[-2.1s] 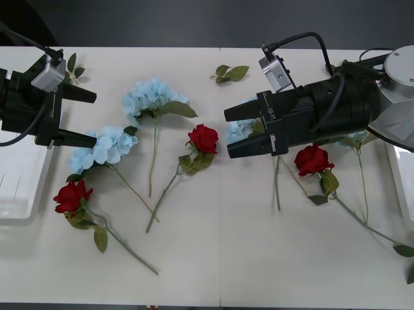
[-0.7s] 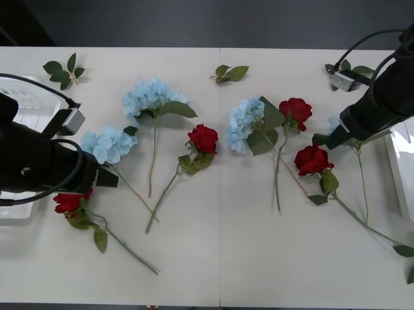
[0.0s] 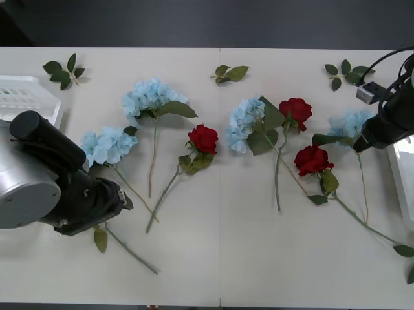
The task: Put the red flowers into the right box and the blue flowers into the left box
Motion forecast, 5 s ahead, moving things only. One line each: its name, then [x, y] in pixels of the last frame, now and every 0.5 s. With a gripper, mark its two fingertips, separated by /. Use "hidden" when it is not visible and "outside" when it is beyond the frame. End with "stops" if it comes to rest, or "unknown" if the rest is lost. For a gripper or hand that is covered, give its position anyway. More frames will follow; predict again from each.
red rose: [93, 218] [93, 218] [93, 218] [93, 218] [94, 219] [90, 197] [86, 175] [82, 154] [116, 123] [164, 75] [196, 67]
blue hydrangea: [353, 143] [353, 143] [353, 145] [356, 147] [339, 129] [316, 117] [293, 104] [270, 92] [259, 94] [261, 129] [265, 143]
robot's left gripper: [128, 206]/[87, 225] [134, 210]/[100, 230] [129, 223]/[96, 245] [123, 220]/[91, 242] [117, 228]/[98, 239] [109, 233]/[109, 233] [91, 210]/[91, 210] [83, 181]/[82, 181] [113, 155]/[113, 155] [170, 119]/[170, 118] [194, 91]/[194, 91]
robot's right gripper: [359, 148]/[391, 132] [353, 165]/[383, 148] [353, 165]/[375, 153] [360, 162]/[361, 162] [341, 147]/[341, 147] [327, 115]/[327, 115] [297, 117]/[297, 117] [259, 116]/[259, 116] [245, 118]/[245, 118] [250, 147]/[250, 147] [261, 161]/[261, 161]

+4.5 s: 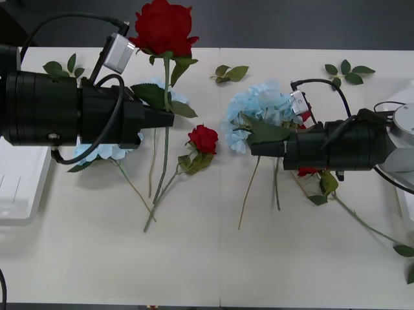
red rose: [164, 75] [196, 67] [224, 61] [230, 63] [238, 70] [238, 70] [238, 70] [238, 70] [238, 70] [241, 70] [271, 72]
blue hydrangea: [261, 129] [265, 143] [267, 160] [260, 185] [251, 189] stops
robot's left gripper: [170, 119]/[170, 118] [194, 91]/[194, 91] [231, 91]/[231, 90] [236, 98]/[236, 97] [240, 108]/[240, 107] [240, 108]/[240, 107] [240, 108]/[240, 107] [240, 108]/[240, 107] [240, 108]/[240, 107] [242, 112]/[239, 104] [243, 116]/[238, 101]
robot's right gripper: [250, 147]/[250, 147] [261, 161]/[261, 161] [271, 172]/[278, 166] [279, 184]/[290, 169] [301, 159]/[300, 145] [286, 160]/[280, 148] [236, 180]/[232, 163] [196, 168]/[202, 152] [198, 156]/[198, 155] [198, 155]/[198, 155] [216, 153]/[216, 153]

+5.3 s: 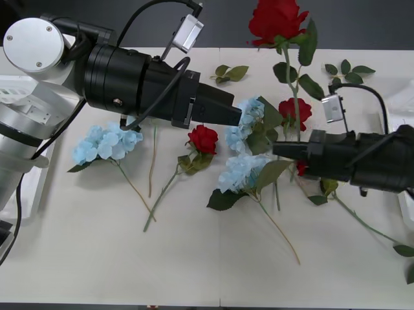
red rose: [289, 72] [389, 66] hidden hidden [411, 141] stops
blue hydrangea: [110, 156] [110, 156] [110, 156] [110, 156] [110, 156] [110, 156] [110, 156] [110, 156] [110, 156] [109, 153] [97, 129]
robot's left gripper: [239, 116]/[234, 101] [192, 121]/[175, 113] [161, 138]/[130, 147] [146, 158]/[110, 176] [146, 182]/[111, 201] [135, 177]/[103, 198] [140, 177]/[109, 195] [139, 176]/[109, 194] [130, 185]/[122, 189] [121, 183]/[121, 183] [101, 164]/[101, 164]
robot's right gripper: [269, 147]/[270, 147] [379, 137]/[380, 137] outside outside outside outside [411, 154]/outside [384, 164]/outside [347, 185]/[375, 162] [326, 196]/[353, 174] [325, 199]/[348, 179]

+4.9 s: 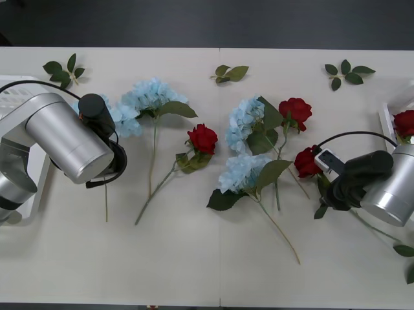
red rose: [331, 187] [333, 185] [331, 178] [345, 161] [405, 115] hidden hidden hidden hidden hidden hidden
blue hydrangea: [102, 135] [78, 107] [37, 107] [5, 110] [5, 127] [4, 139] hidden hidden [6, 138] stops
robot's left gripper: [106, 169]/[105, 169] [76, 140]/[76, 140] outside outside outside [17, 133]/outside [90, 146]/[53, 133] [145, 141]/[110, 137] [156, 143]/[123, 141] [165, 145]/[132, 143] [169, 149]/[137, 147]
robot's right gripper: [324, 200]/[349, 178] [327, 195]/[342, 184] [330, 188]/[330, 187] [334, 173]/[334, 173] [411, 127]/[412, 127] outside outside outside [395, 139]/outside [347, 139]/[386, 147] [296, 135]/[331, 143]

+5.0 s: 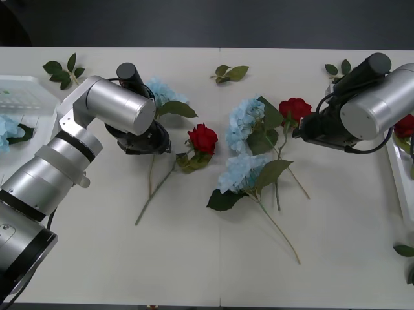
red rose: [290, 136] [290, 136] [290, 136] [290, 136] [301, 132] [362, 112] [406, 100] hidden hidden hidden hidden
blue hydrangea: [156, 116] [156, 116] [156, 116] [155, 109] [147, 94] [98, 63] [36, 60] [5, 77] [2, 102] [6, 113] [12, 123]
blue hydrangea: [259, 133] [259, 133] [259, 133] [260, 133] [262, 131] [269, 125] stops
robot's left gripper: [169, 149]/[137, 147] [169, 153]/[137, 151] [161, 154]/[142, 153] [152, 152]/[152, 152] [150, 131]/[150, 131] [99, 116]/[99, 116] [24, 115]/[24, 114] outside outside outside outside
robot's right gripper: [296, 135]/[331, 143] [274, 136]/[306, 146] [275, 135]/[300, 142] [285, 142]/[289, 143] [289, 140]/[289, 140] [369, 112]/[370, 112] outside outside outside outside [408, 132]/outside

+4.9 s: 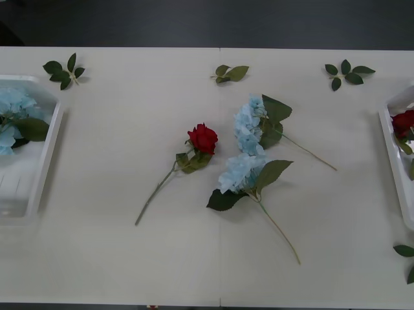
red rose: [186, 161] [186, 161] [186, 161] [186, 161] [186, 161] [186, 161] [183, 158] [181, 139] [179, 116] [179, 95] [188, 77]
blue hydrangea: [269, 127] [269, 127] [269, 127] [269, 127] [269, 127] [272, 122] [280, 110] [312, 87] [344, 71] [349, 91] [345, 108]
robot's left gripper: outside [33, 144]/[5, 124] [118, 165]/[102, 140] [168, 170]/[147, 148] [188, 172]/[163, 155] [185, 177]/[163, 161] [173, 170]/[172, 170] [174, 154]/[174, 154] [167, 140]/[167, 140] [173, 123]/[173, 123] [191, 104]/[191, 104]
robot's right gripper: [413, 137]/outside [369, 125]/[405, 107] [317, 142]/[346, 121] [273, 147]/[300, 128] [266, 147]/[290, 131] [281, 137]/[284, 136] [280, 130]/[280, 130] [324, 96]/[324, 96] [342, 96]/[342, 96] [344, 115]/[345, 115] [340, 136]/[340, 136]

